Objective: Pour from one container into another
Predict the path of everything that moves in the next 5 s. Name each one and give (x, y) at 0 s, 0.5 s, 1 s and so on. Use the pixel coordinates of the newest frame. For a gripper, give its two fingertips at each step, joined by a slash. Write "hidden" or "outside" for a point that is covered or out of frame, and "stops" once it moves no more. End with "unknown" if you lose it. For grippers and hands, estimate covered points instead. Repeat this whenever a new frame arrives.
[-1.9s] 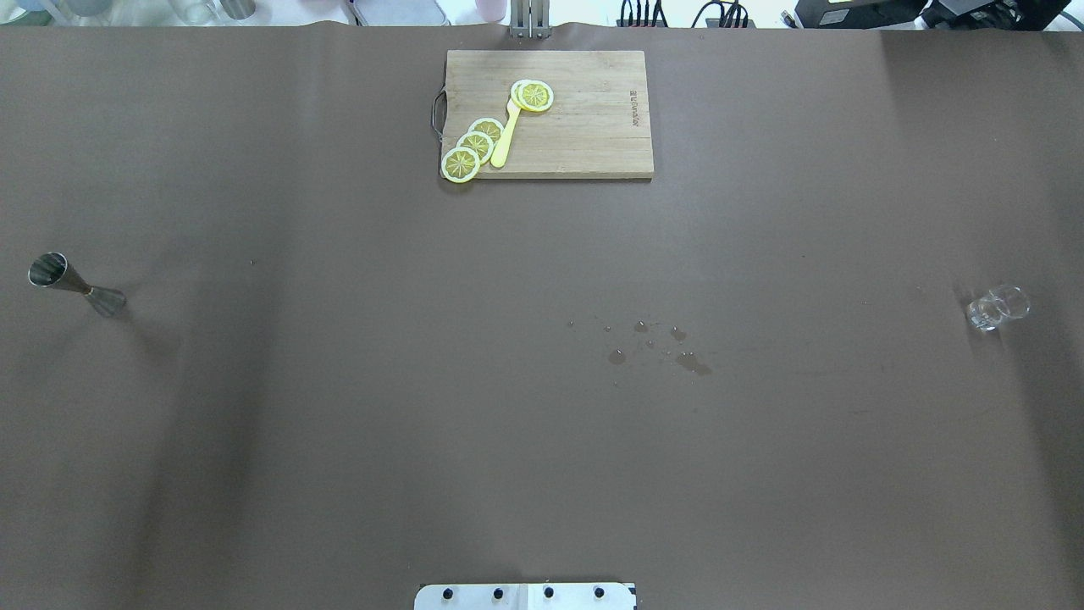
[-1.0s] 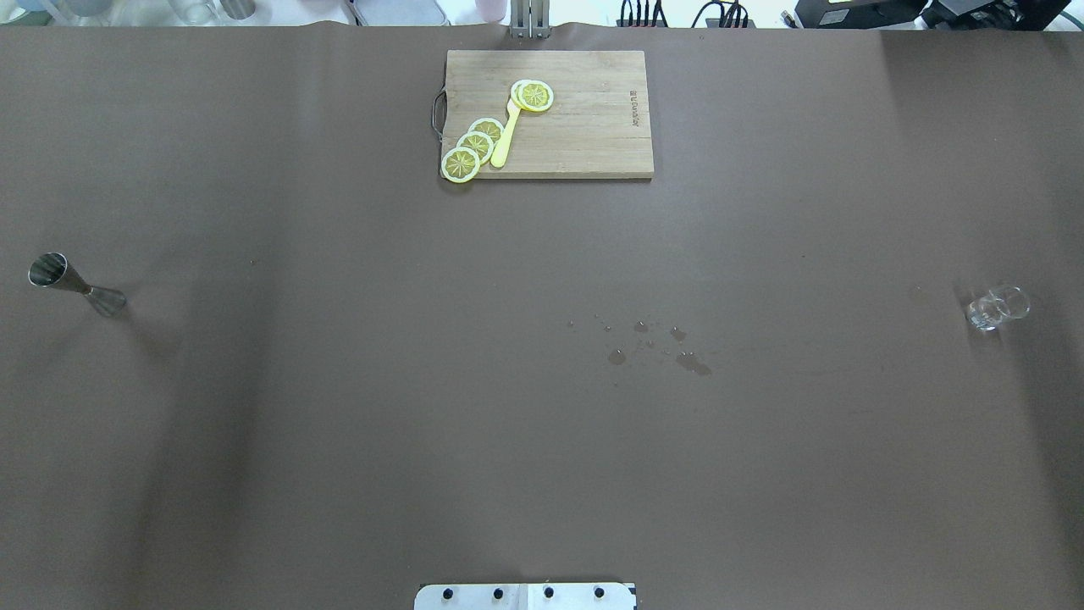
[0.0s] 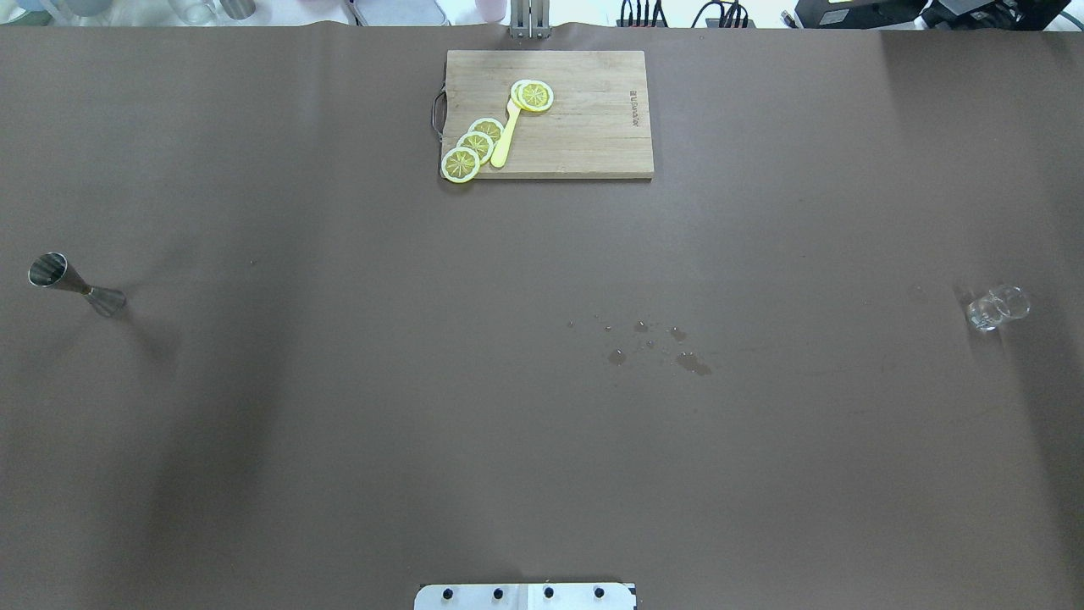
robot's left gripper: outside outside outside outside outside outside (29, 159)/(104, 157) (24, 208)/(104, 209) outside/(61, 237) outside/(66, 248) outside/(71, 266)

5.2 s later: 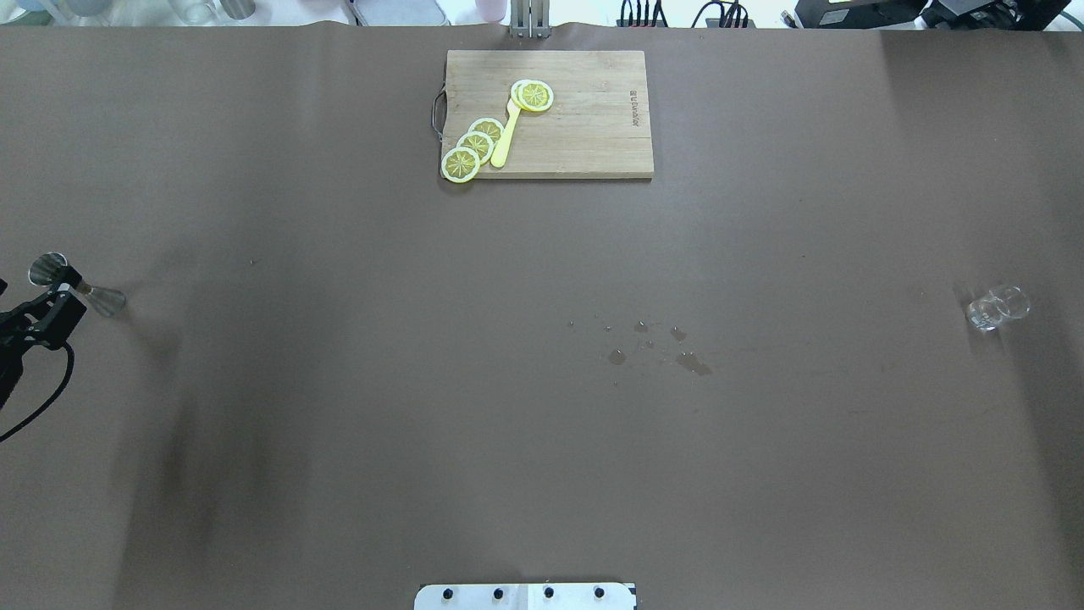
steel jigger: (76, 285) (76, 285) (76, 285) (76, 285) (76, 285) (76, 285) (76, 285) (79, 279) (83, 273) (86, 266) (98, 257)
robot's left gripper: (4, 276)/(74, 269) (1, 278)/(69, 270) (12, 284)/(78, 274) (35, 285)/(100, 276) (45, 276)/(109, 265) (56, 274)/(117, 263) (61, 273)/(112, 263) (84, 265)/(99, 262) (90, 262)/(103, 259) (102, 252)/(114, 249) (114, 239)/(126, 236)

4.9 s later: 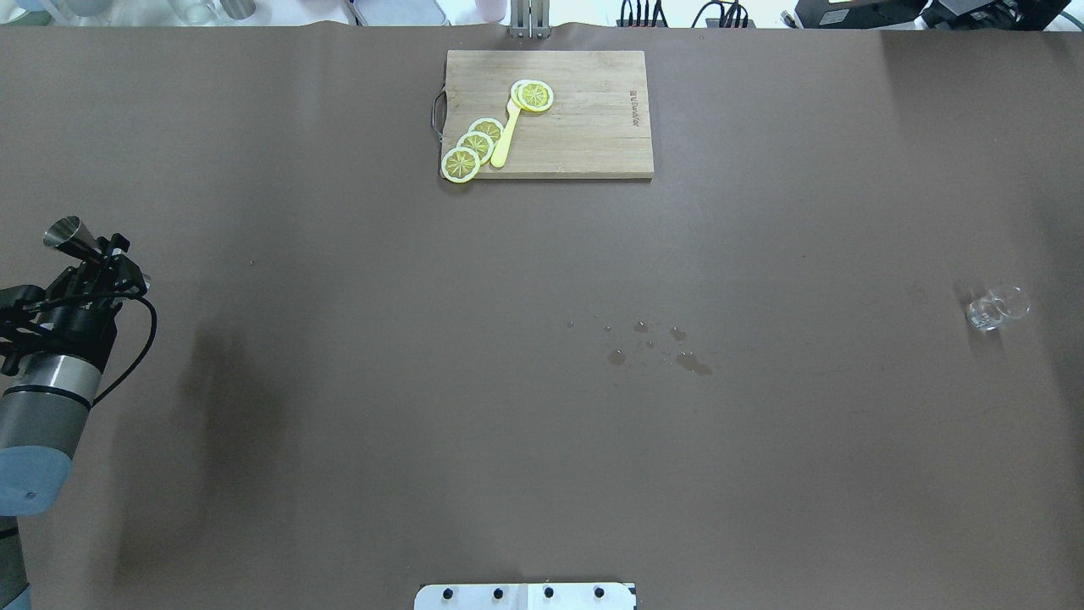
steel jigger: (95, 256) (123, 262) (173, 279) (239, 281) (331, 238) (409, 213) (486, 192) (558, 176) (605, 201) (642, 219) (654, 222)
robot's left gripper: (112, 240)/(125, 237) (139, 245)/(152, 243) (190, 266)/(203, 265) (261, 271)/(274, 275) (347, 230)/(359, 239) (443, 183)/(452, 194) (506, 174)/(511, 187) (560, 172)/(563, 186) (605, 201)/(606, 215) (645, 225)/(647, 239) (661, 228)/(663, 242)
robot's right gripper: outside outside outside (1071, 328)/outside (1042, 334)/(1063, 289) (1014, 332)/(1036, 287) (991, 319)/(1013, 277) (981, 320)/(1004, 279) (975, 323)/(998, 282) (972, 324)/(995, 284) (968, 321)/(987, 288)

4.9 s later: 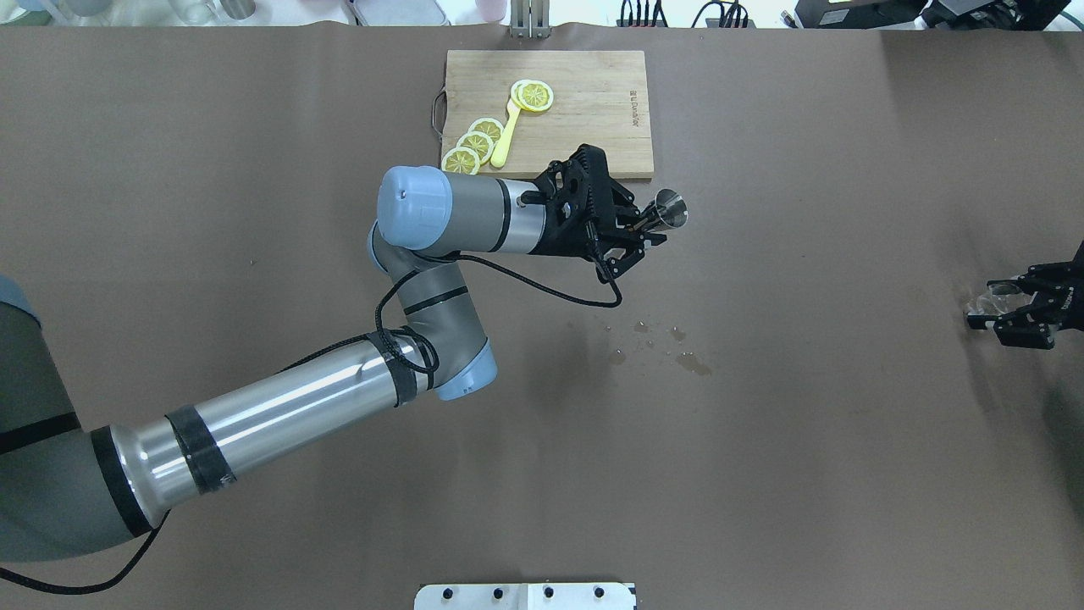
steel jigger: (655, 220) (646, 237) (654, 241) (659, 242) (659, 242) (659, 246) (659, 247) (659, 250) (661, 252) stops
small clear glass cup: (996, 308) (993, 304) (989, 303) (959, 287) (904, 256) (823, 222) (786, 220) (764, 233) (744, 240) (730, 243) (724, 248)
robot's left gripper: (660, 227)/(663, 241) (656, 246)/(658, 259) (669, 250)/(673, 263) (670, 251)/(674, 265) (671, 252)/(674, 265) (672, 256)/(675, 270) (671, 257)/(674, 271) (669, 259)/(672, 273) (671, 261)/(674, 274) stops
robot's right gripper: (968, 322)/(988, 287) (966, 318)/(982, 291) (965, 314)/(977, 293) (952, 311)/(962, 286) (884, 276)/(890, 248) (795, 245)/(803, 216) (759, 251)/(767, 222) (743, 271)/(753, 239) (723, 276)/(732, 243) (716, 280)/(726, 248) (714, 283)/(724, 251)

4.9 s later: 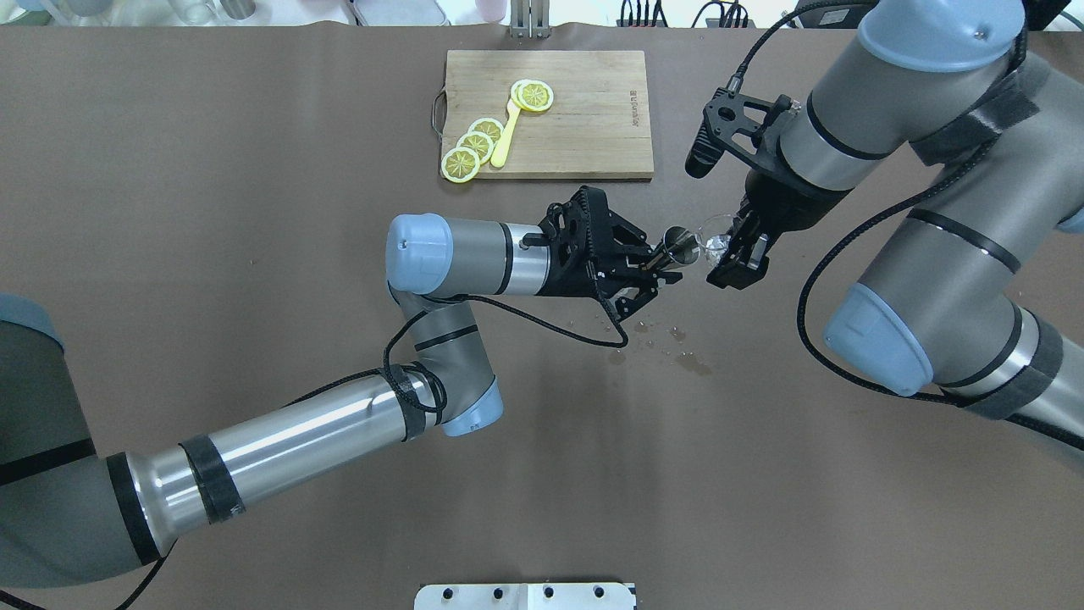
steel jigger: (667, 256) (672, 262) (676, 272) (678, 277) (681, 282) (682, 283) (683, 285) (684, 288) stops
small clear glass cup: (725, 247) (717, 254) (715, 260) (720, 268) (726, 276) (726, 276) (725, 276) (719, 278) (716, 281) (719, 282) (729, 283)
robot's left gripper: (677, 265)/(680, 278) (681, 272)/(683, 286) (685, 281)/(688, 295) (688, 289)/(691, 303) (690, 293)/(692, 307) (692, 295)/(695, 309) (693, 297)/(695, 311) (695, 299)/(697, 314) stops
robot's right gripper: (714, 282)/(724, 250) (711, 291)/(723, 260) (710, 294)/(722, 263) (714, 303)/(726, 272) (720, 308)/(733, 277) (724, 310)/(737, 278) (724, 309)/(737, 278) (727, 310)/(739, 278) (727, 317)/(739, 285) stops

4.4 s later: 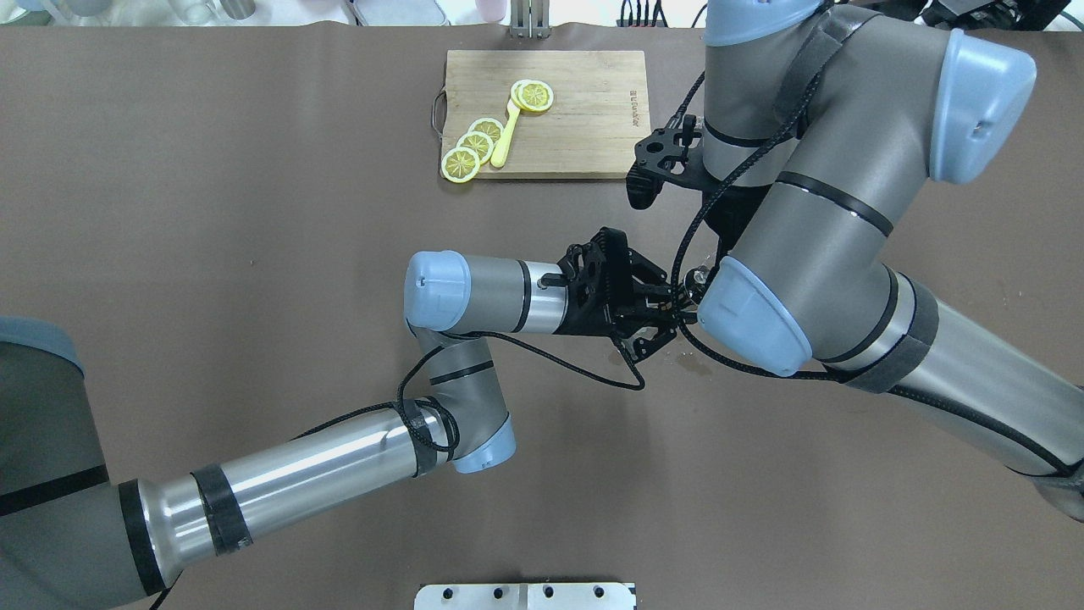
steel jigger: (686, 291) (687, 293) (688, 294) (689, 295) (691, 295) (691, 294) (670, 289) (615, 284) (547, 287) (465, 285) (382, 261)
small clear glass cup: (716, 281) (727, 283) (738, 285) (748, 286) (772, 278) (827, 272) (891, 263) (936, 265) (965, 291) (988, 310) (1001, 319)
robot's left gripper: (697, 304)/(700, 319) (698, 306)/(701, 321) (698, 307)/(701, 321) (699, 306)/(702, 321) (701, 306)/(704, 320) (703, 304)/(705, 318) (686, 297)/(689, 312) (629, 288)/(632, 302) (566, 295)/(569, 309) (487, 289)/(491, 303) (403, 256)/(411, 269)
robot's right gripper: (728, 318)/(740, 287) (734, 319)/(744, 287) (740, 319)/(750, 286) (750, 324)/(758, 289) (763, 316)/(770, 281) (822, 309)/(827, 274) (881, 297)/(886, 263) (913, 292)/(917, 262) (941, 311)/(944, 282) (964, 328)/(967, 299) (976, 337)/(980, 308)

